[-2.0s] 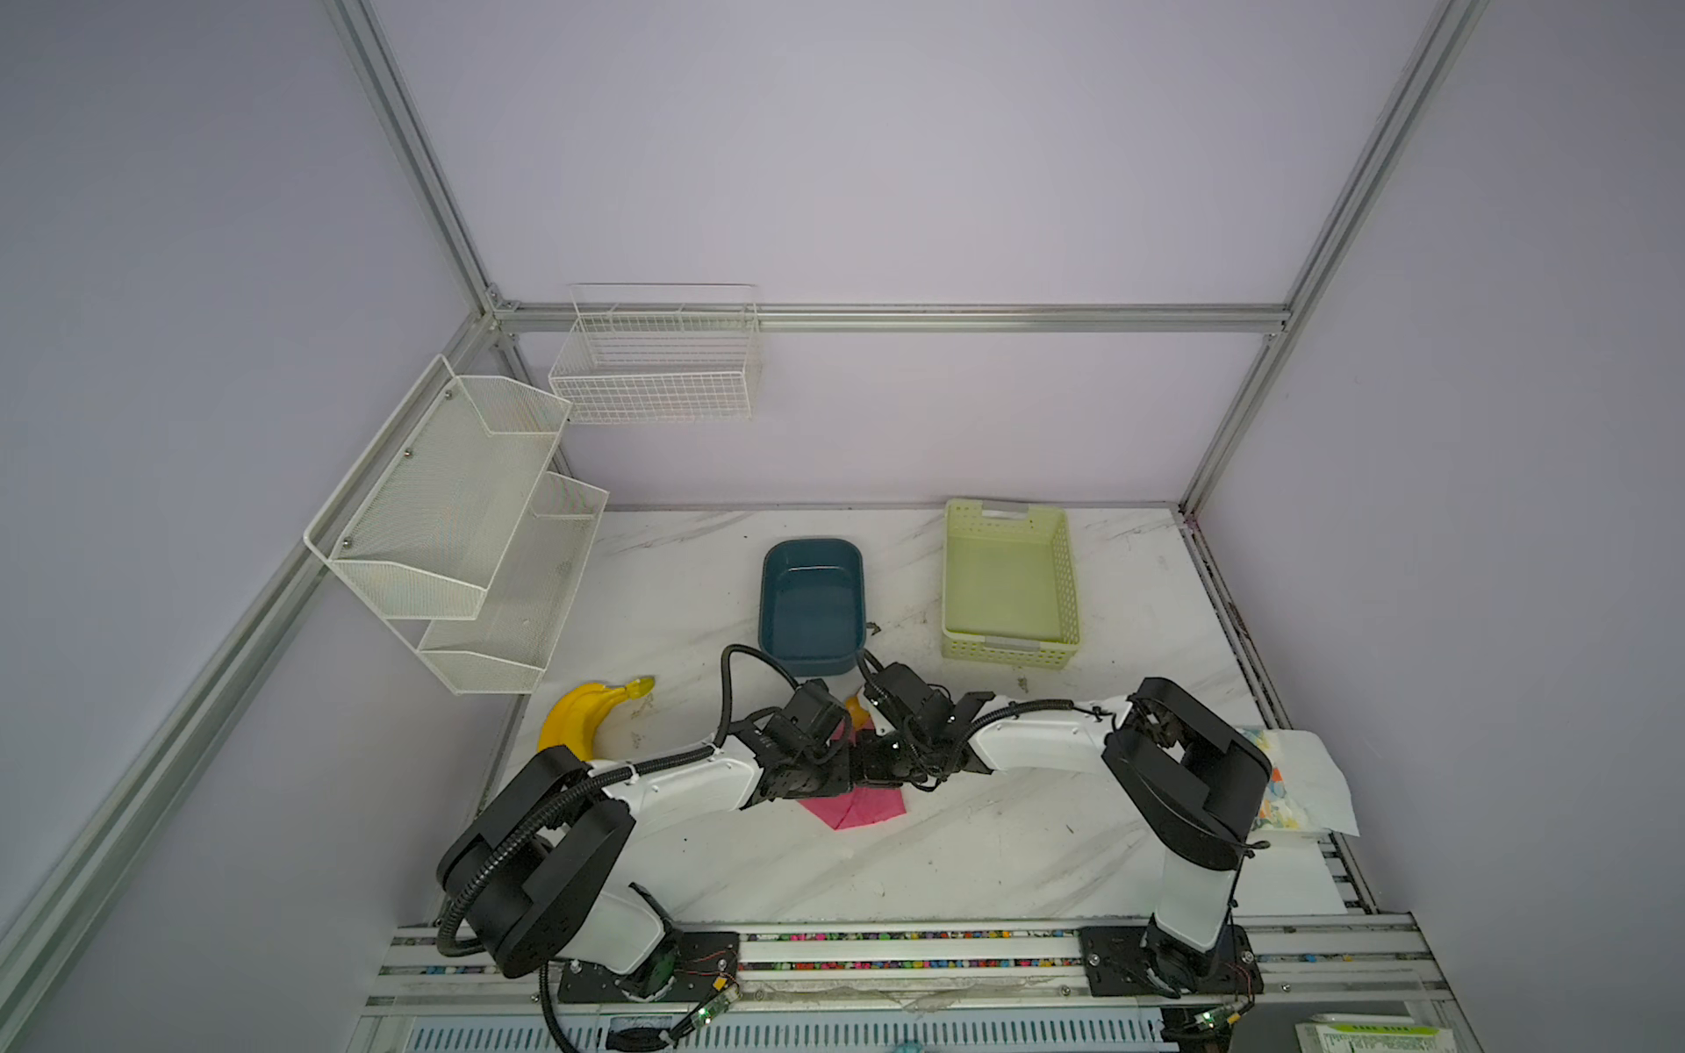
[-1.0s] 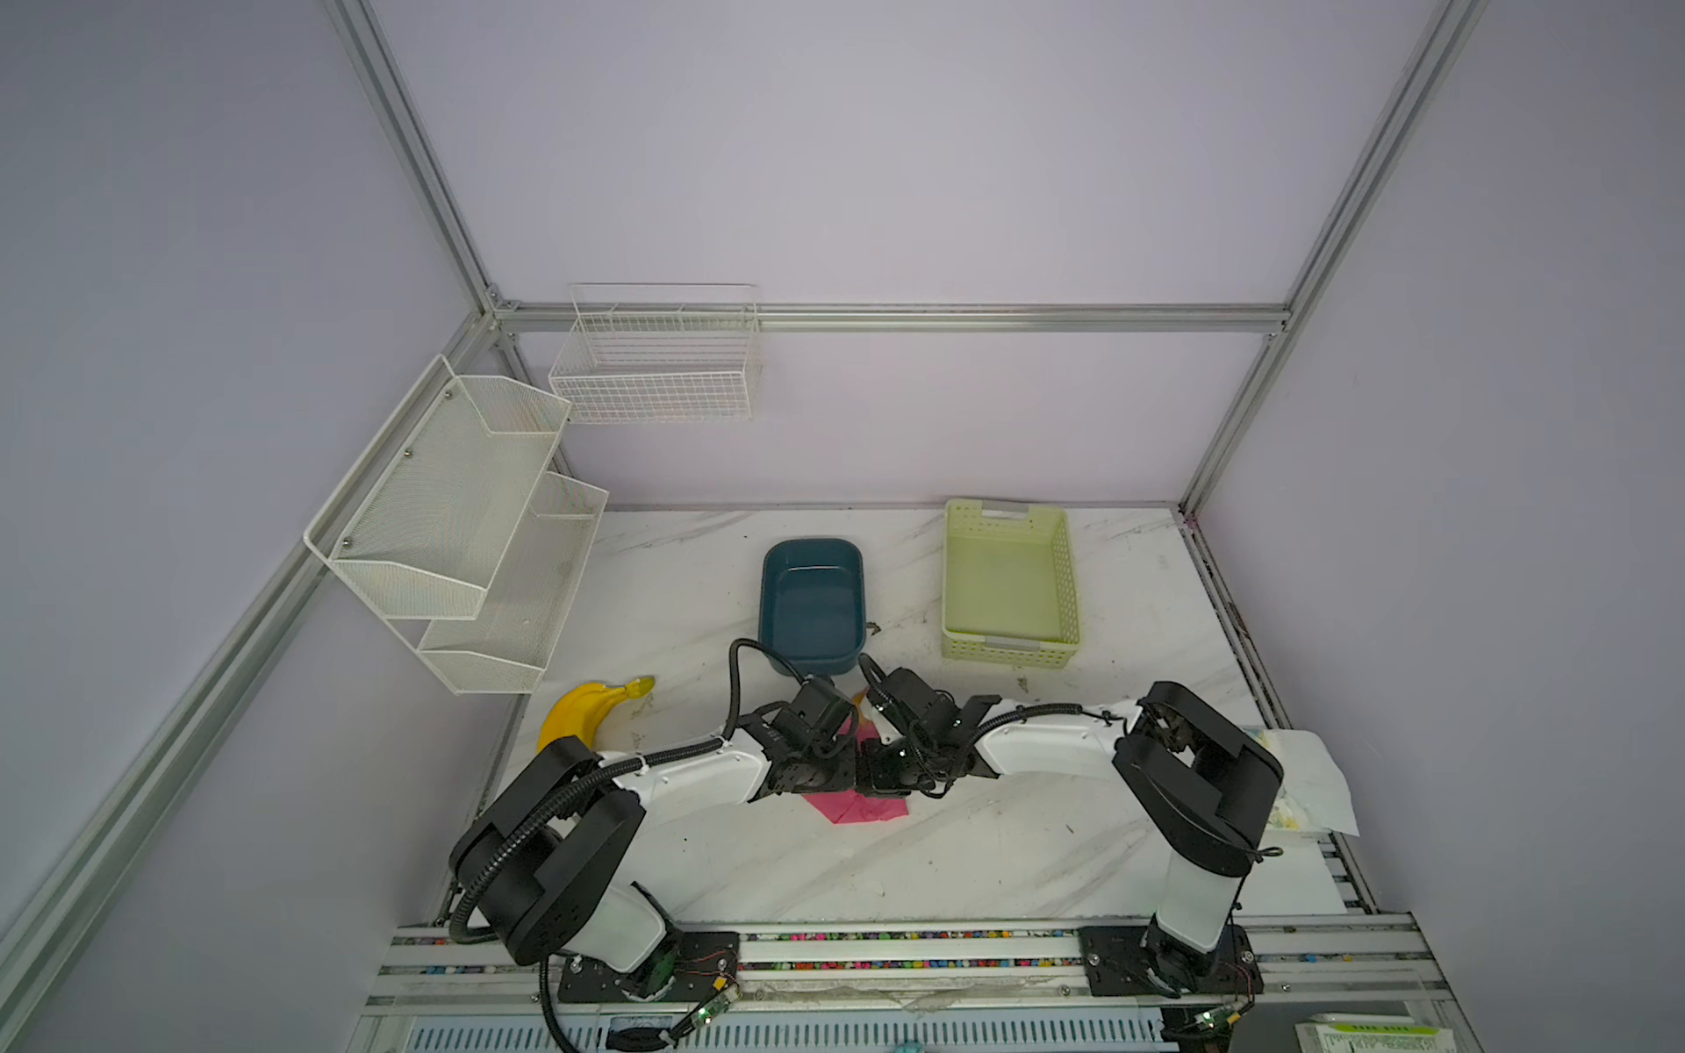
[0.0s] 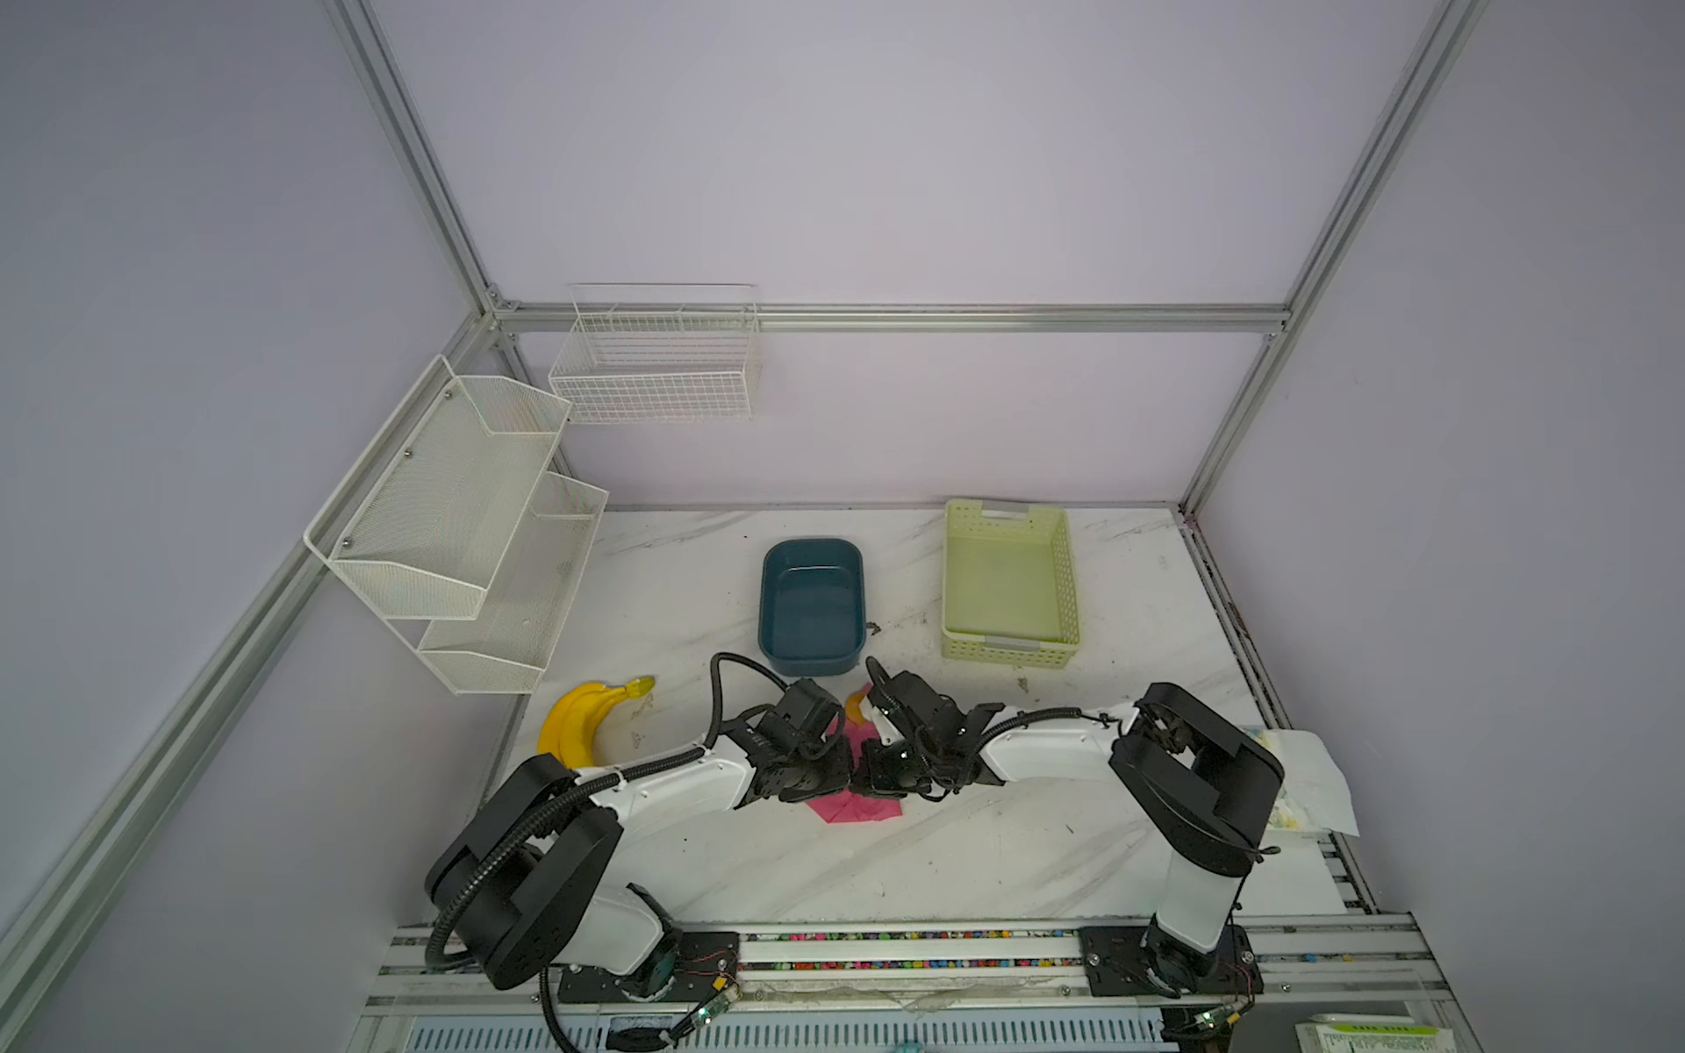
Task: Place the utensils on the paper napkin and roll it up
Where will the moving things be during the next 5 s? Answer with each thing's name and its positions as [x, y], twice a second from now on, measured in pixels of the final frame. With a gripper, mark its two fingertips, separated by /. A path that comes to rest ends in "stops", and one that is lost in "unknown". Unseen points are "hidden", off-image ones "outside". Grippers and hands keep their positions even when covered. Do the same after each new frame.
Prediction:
robot's left gripper: [844, 775]/[847, 775] [844, 777]/[846, 776] [844, 775]/[846, 775] [812, 776]/[823, 773] [762, 792]/[796, 778] [802, 775]/[829, 759] [816, 771]/[839, 756] [808, 779]/[830, 767] [826, 782]/[845, 773] stops
robot's right gripper: [851, 788]/[853, 788] [853, 781]/[855, 781] [848, 753]/[849, 753] stops

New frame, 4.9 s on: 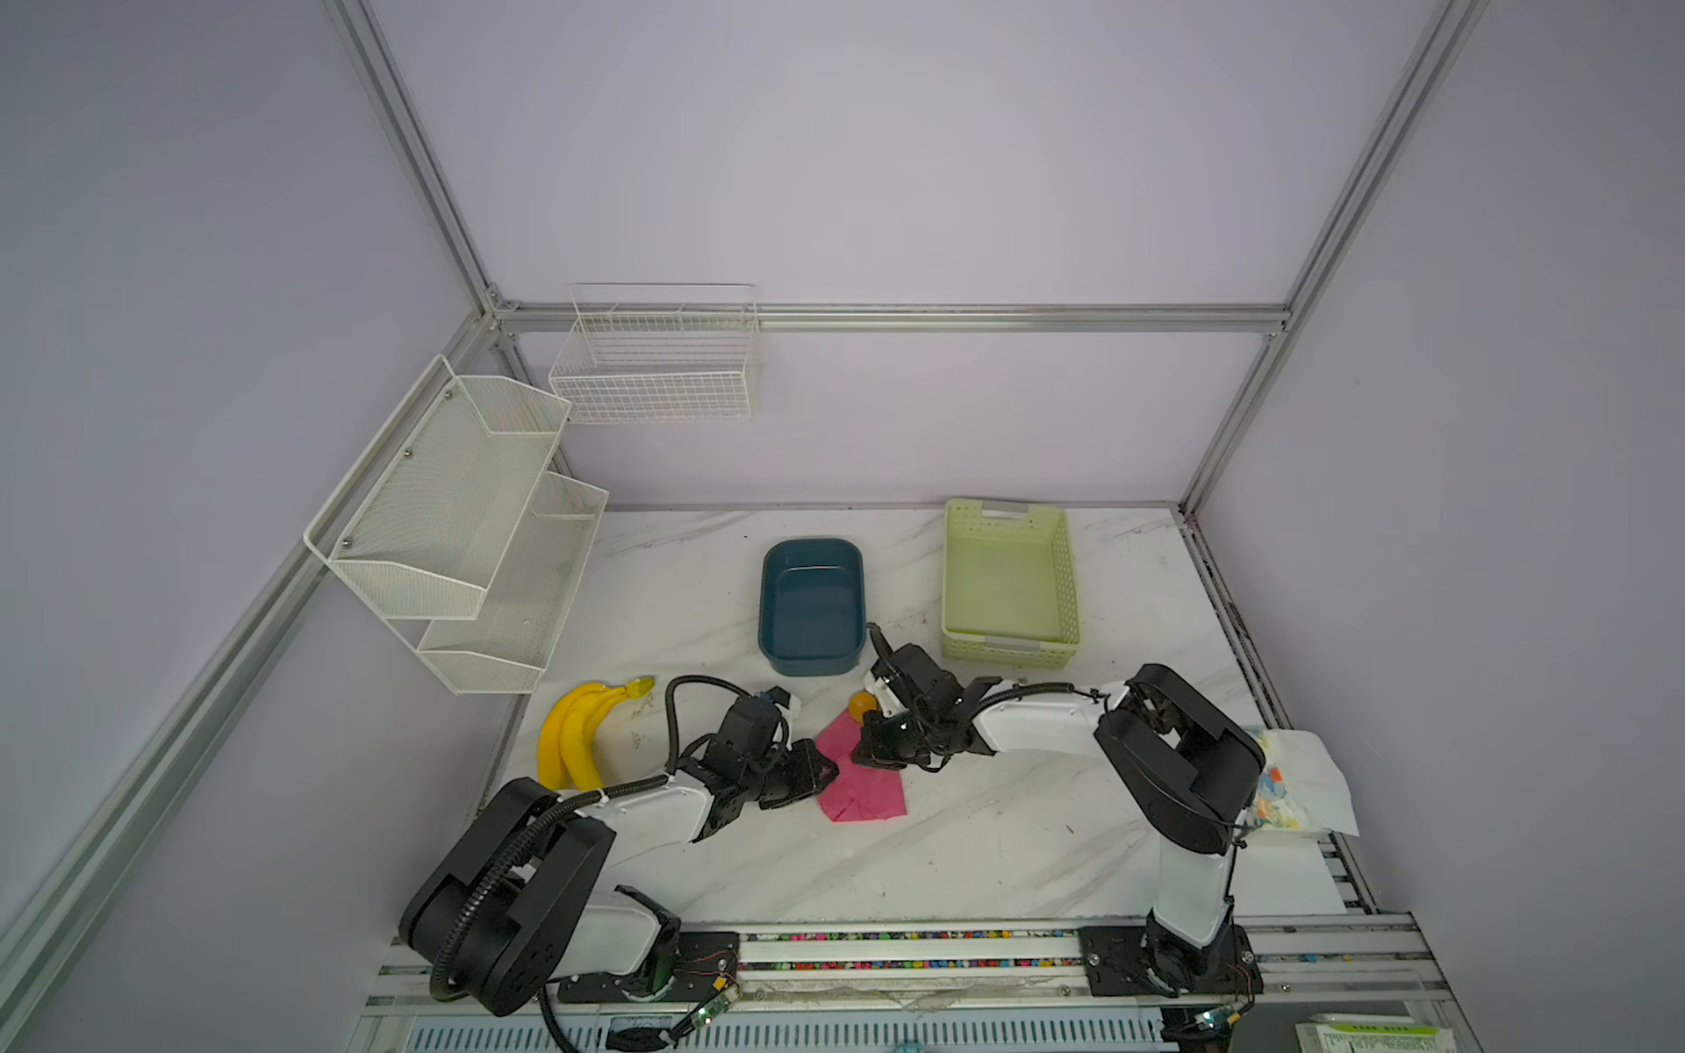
robot's left gripper: [830, 773]/[837, 771] [829, 773]/[830, 773] [829, 772]/[829, 771] [829, 772]/[829, 771] [821, 777]/[830, 774] [815, 766]/[821, 765] [831, 763]/[832, 762] [863, 755]/[865, 755] stops
robot's right gripper: [856, 757]/[857, 757] [859, 759]/[860, 759] [856, 755]/[857, 755] [859, 797]/[860, 797] [862, 803]/[864, 803] [862, 803]/[864, 803] [862, 803]/[863, 803] [860, 803]/[861, 803] [865, 803]/[868, 803] [890, 791]/[892, 792] [882, 806]/[883, 806]

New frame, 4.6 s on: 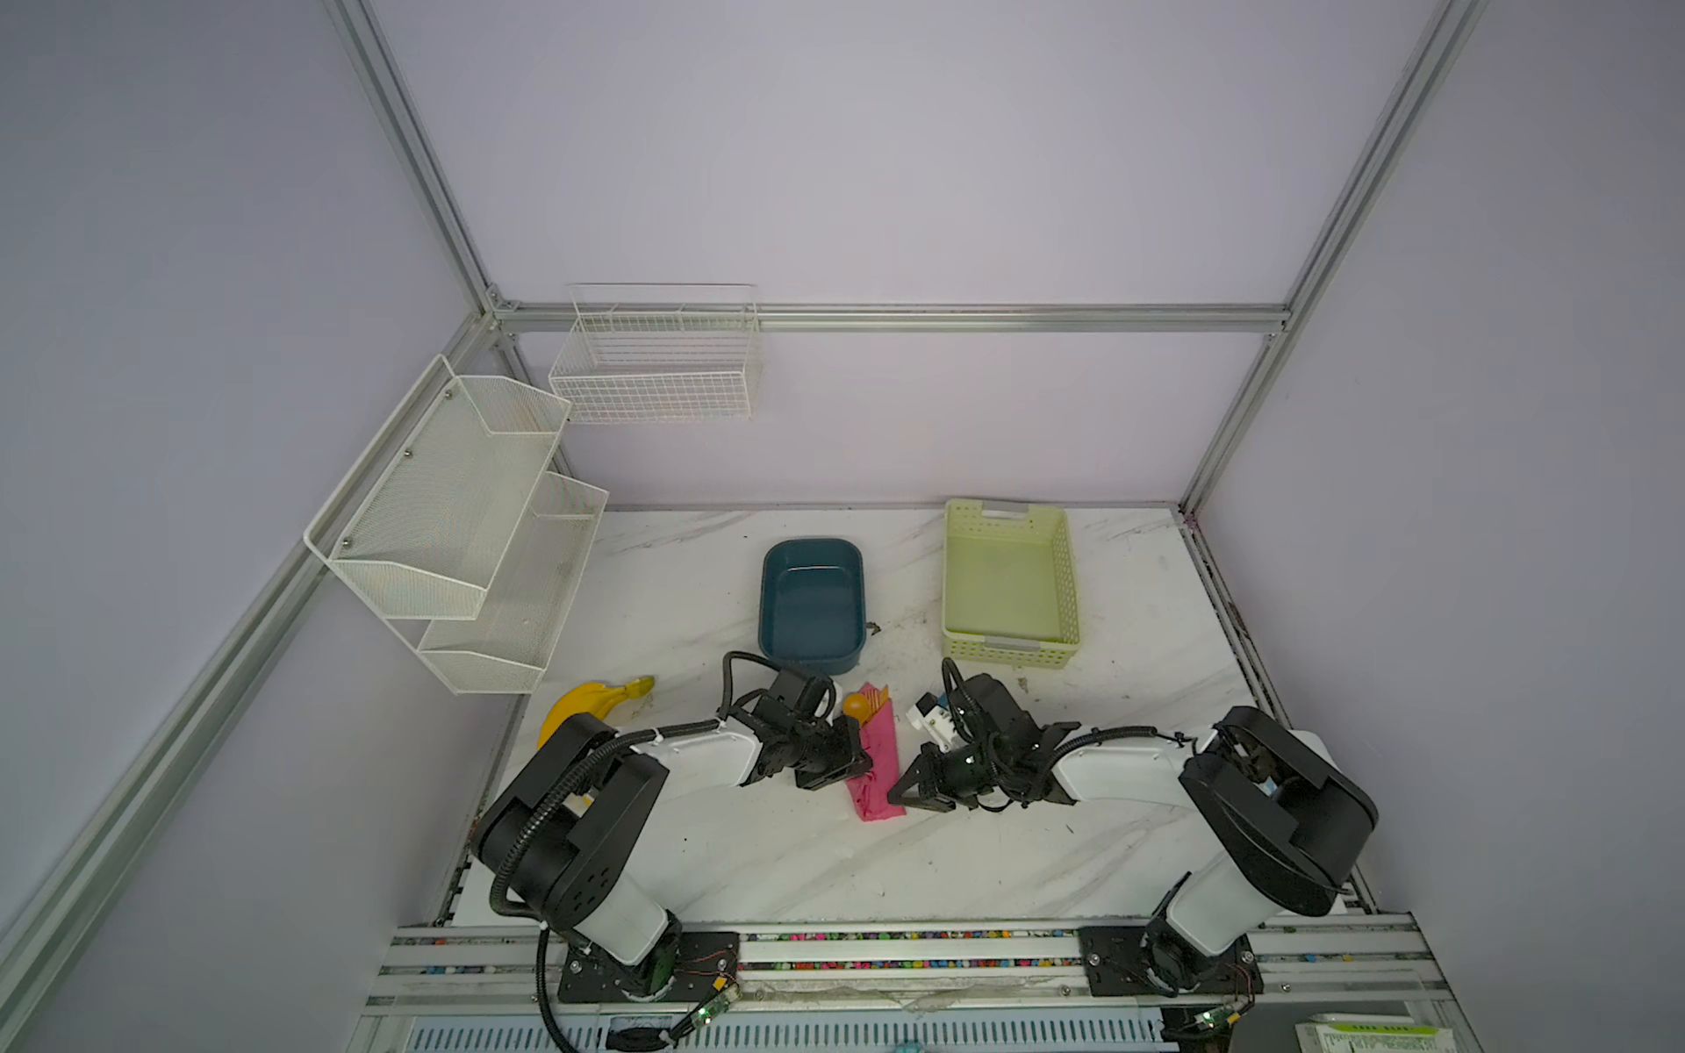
robot's left gripper: [869, 765]/[870, 765] [867, 766]/[867, 765] [878, 757]/[879, 757] [894, 759]/[895, 759] [896, 768]/[897, 768] [898, 767]/[899, 767] [898, 766]/[899, 765] [902, 750]/[903, 749] [909, 740]/[910, 739] [906, 747]/[906, 747] [901, 754]/[902, 753]

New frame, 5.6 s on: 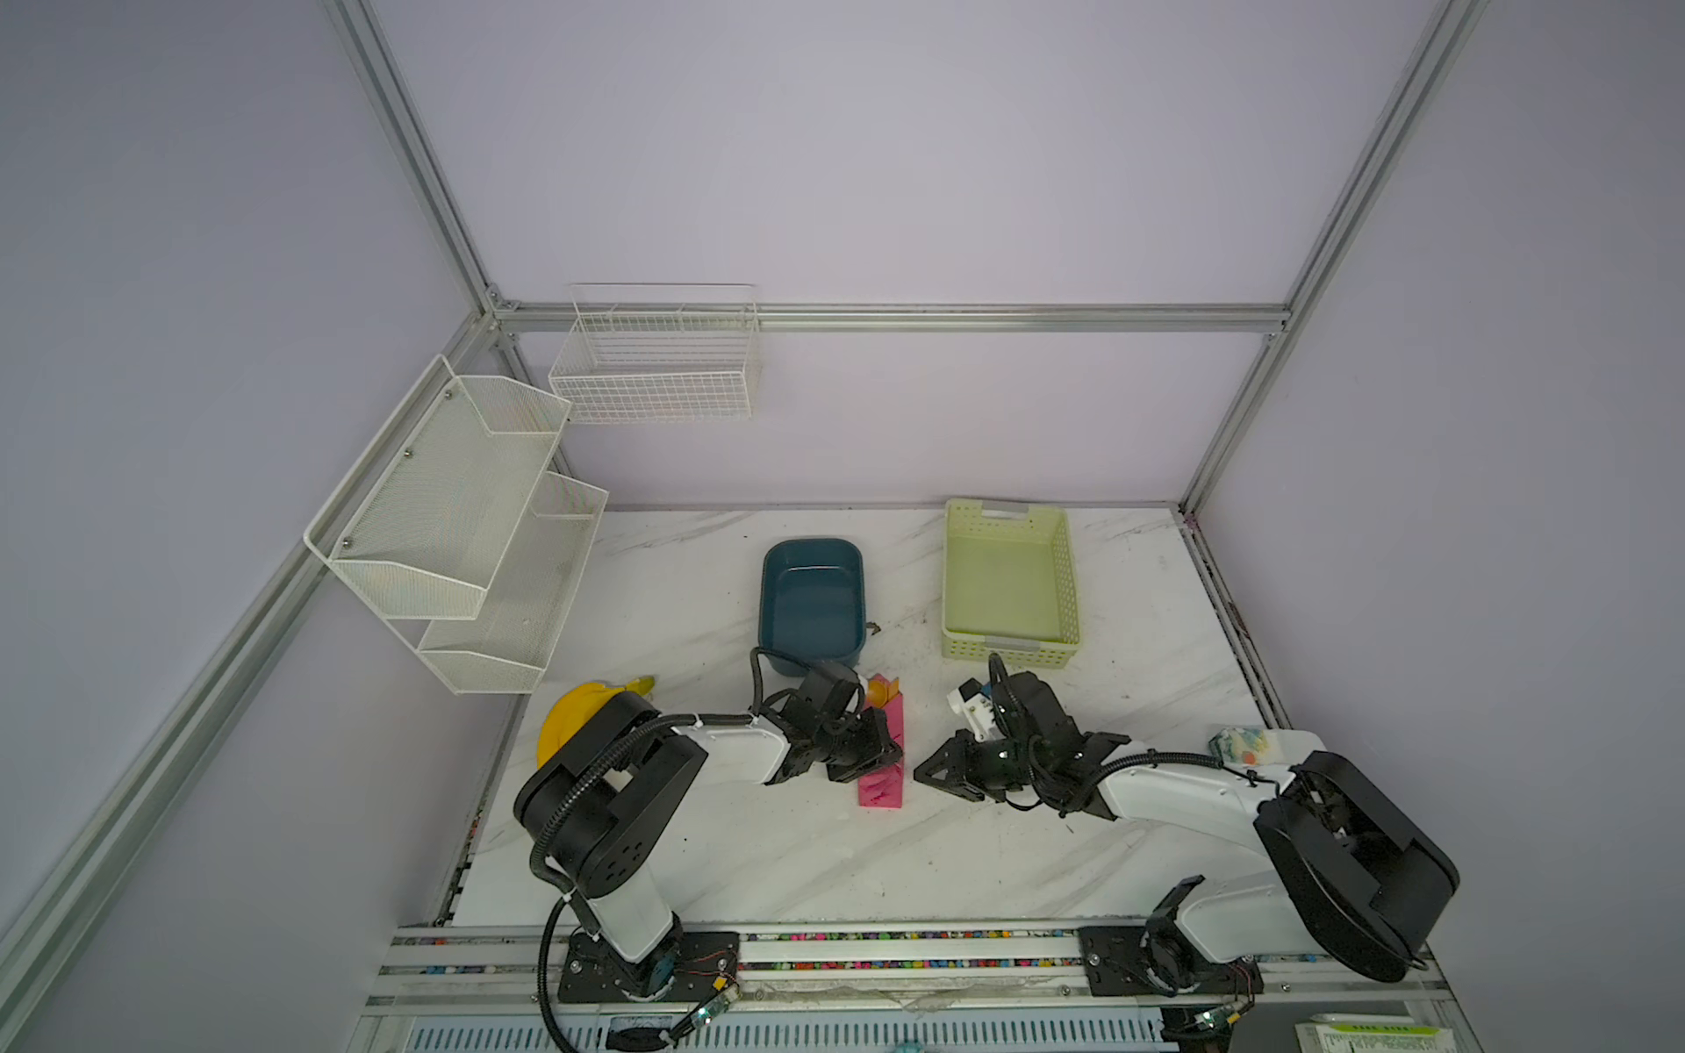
robot's right gripper: [916, 774]/[922, 778] [911, 786]/[912, 787] [891, 797]/[892, 797] [881, 799]/[881, 800] [884, 794]/[885, 795] [880, 793]/[881, 794] [881, 795]/[882, 796] [898, 801]/[899, 801] [914, 801]/[915, 803] [904, 798]/[905, 799] [897, 793]/[898, 794]

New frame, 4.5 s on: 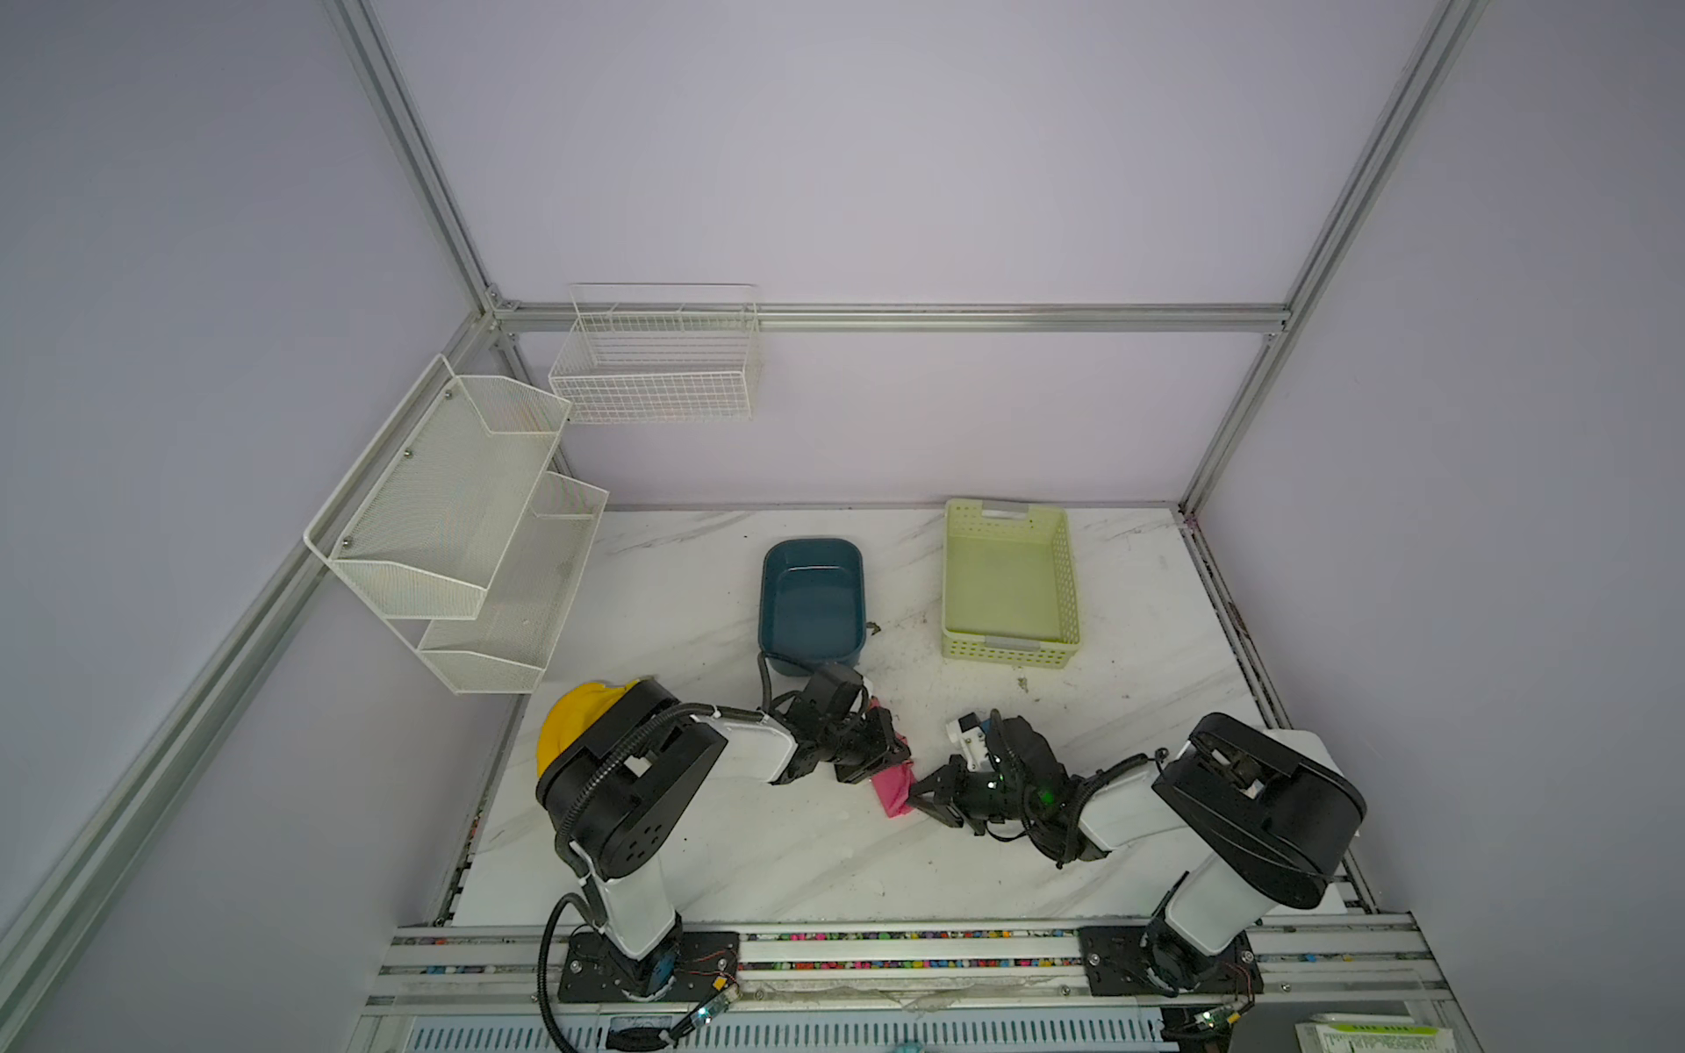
robot's left gripper: [907, 754]/[908, 753] [902, 750]/[903, 749] [909, 742]/[910, 742] [912, 747]/[913, 746] [915, 744]/[915, 744] [918, 744]/[918, 744] [920, 742]/[921, 741] [920, 742]/[921, 741] [920, 742]/[921, 741] [889, 726]/[912, 719] [865, 742]/[876, 738]

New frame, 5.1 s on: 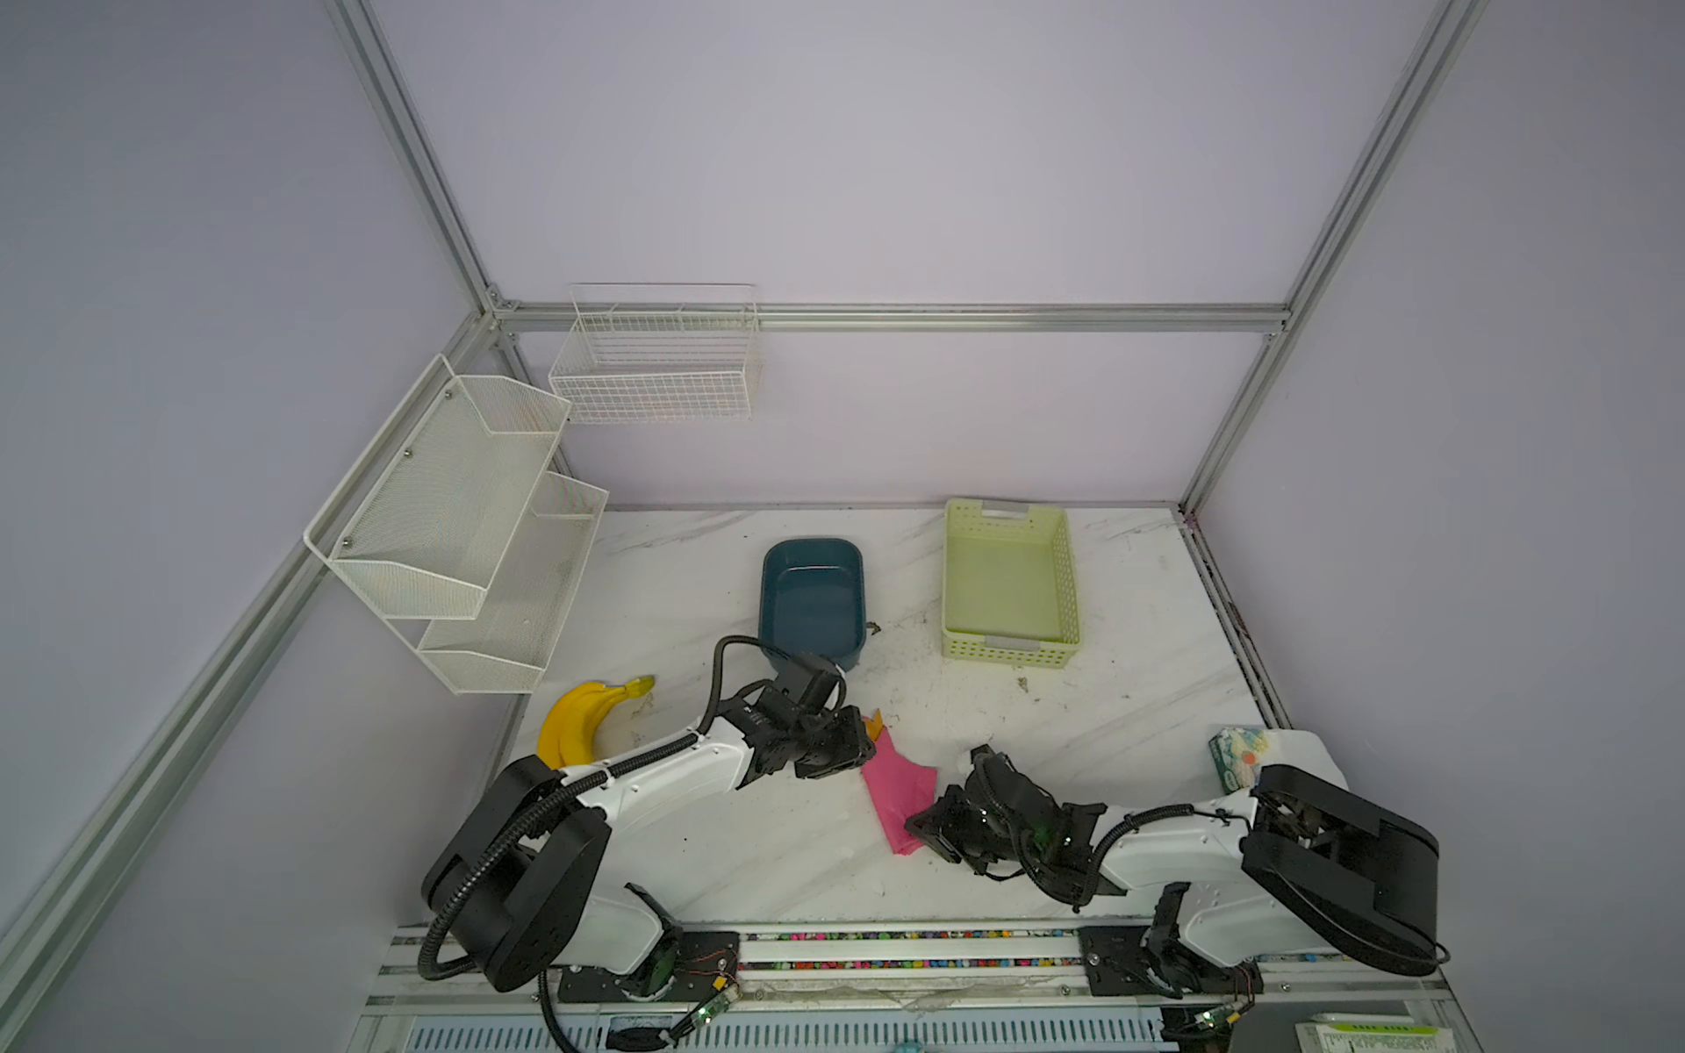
robot's left gripper: [867, 752]/[875, 749] [886, 789]/[889, 788] [888, 792]/[889, 791] [888, 792]/[890, 791] [888, 792]/[890, 791] [883, 791]/[886, 790] [851, 785]/[869, 779] [865, 787]/[890, 775] [884, 789]/[903, 774] [891, 802]/[909, 785] [892, 801]/[913, 786]
robot's right gripper: [909, 825]/[910, 826] [902, 829]/[903, 830] [915, 788]/[925, 799] [921, 778]/[942, 789] [897, 788]/[909, 793] [907, 792]/[909, 793] stops

